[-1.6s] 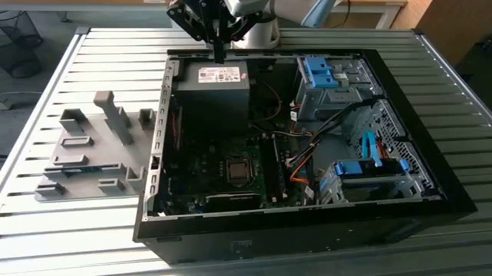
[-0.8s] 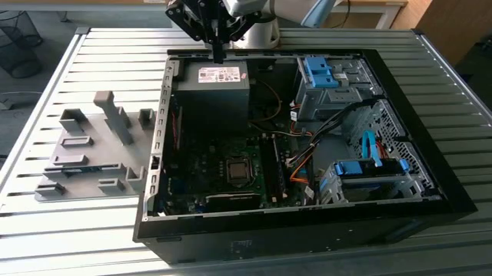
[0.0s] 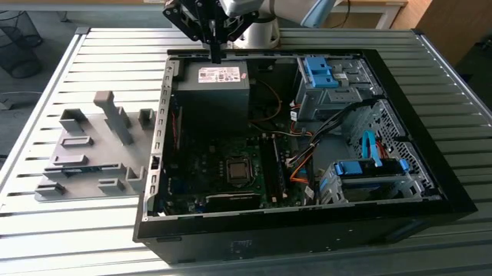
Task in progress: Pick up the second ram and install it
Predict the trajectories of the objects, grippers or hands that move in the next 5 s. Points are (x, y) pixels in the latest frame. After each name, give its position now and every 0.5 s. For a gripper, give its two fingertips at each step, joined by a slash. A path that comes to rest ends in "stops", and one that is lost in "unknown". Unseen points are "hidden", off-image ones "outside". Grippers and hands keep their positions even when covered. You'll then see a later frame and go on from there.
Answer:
gripper: (217, 66)/(217, 66) (216, 66)/(216, 66) (215, 66)/(215, 66) (214, 67)/(214, 67) (213, 67)/(213, 67) (212, 67)/(212, 67) (212, 67)/(212, 67) (210, 67)/(210, 67) (209, 67)/(209, 67) (207, 67)/(207, 67) (204, 68)/(204, 68)

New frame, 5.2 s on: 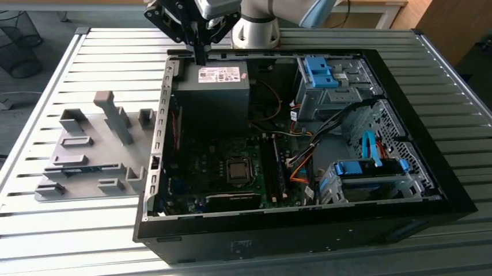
gripper: (203, 68)/(203, 68) (201, 68)/(201, 68) (200, 68)/(200, 68) (199, 68)/(199, 68) (197, 68)/(196, 68) (195, 68)/(194, 68) (193, 68)/(193, 68) (191, 68)/(191, 68) stops

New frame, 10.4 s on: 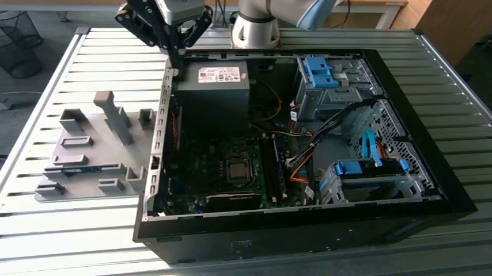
gripper: (179, 71)/(179, 71) (178, 71)/(178, 71) (177, 71)/(177, 71) (176, 71)/(176, 71) (175, 72)/(175, 72) (174, 72)/(174, 72) (173, 72)/(173, 72) (172, 72)/(172, 72) stops

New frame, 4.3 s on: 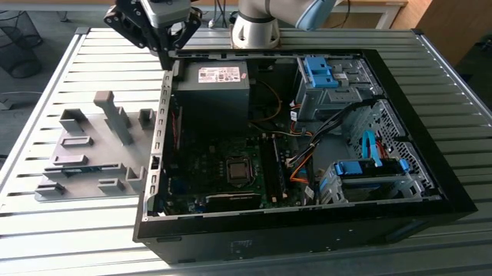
gripper: (170, 72)/(170, 72) (169, 72)/(169, 72) (167, 73)/(167, 73) (166, 73)/(166, 73) (165, 73)/(165, 73) (164, 73)/(164, 73) (163, 73)/(163, 73) (162, 73)/(162, 73) stops

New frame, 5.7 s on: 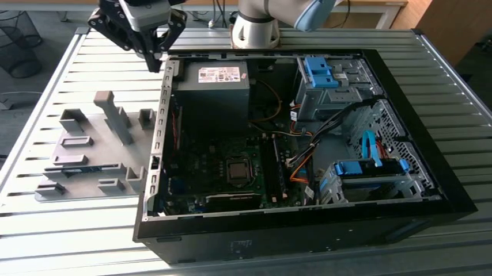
gripper: (157, 74)/(157, 74) (156, 74)/(156, 74) (155, 75)/(155, 75) (153, 75)/(153, 75) (152, 75)/(152, 75) (150, 75)/(150, 75) (149, 75)/(149, 75) (148, 75)/(147, 75) stops

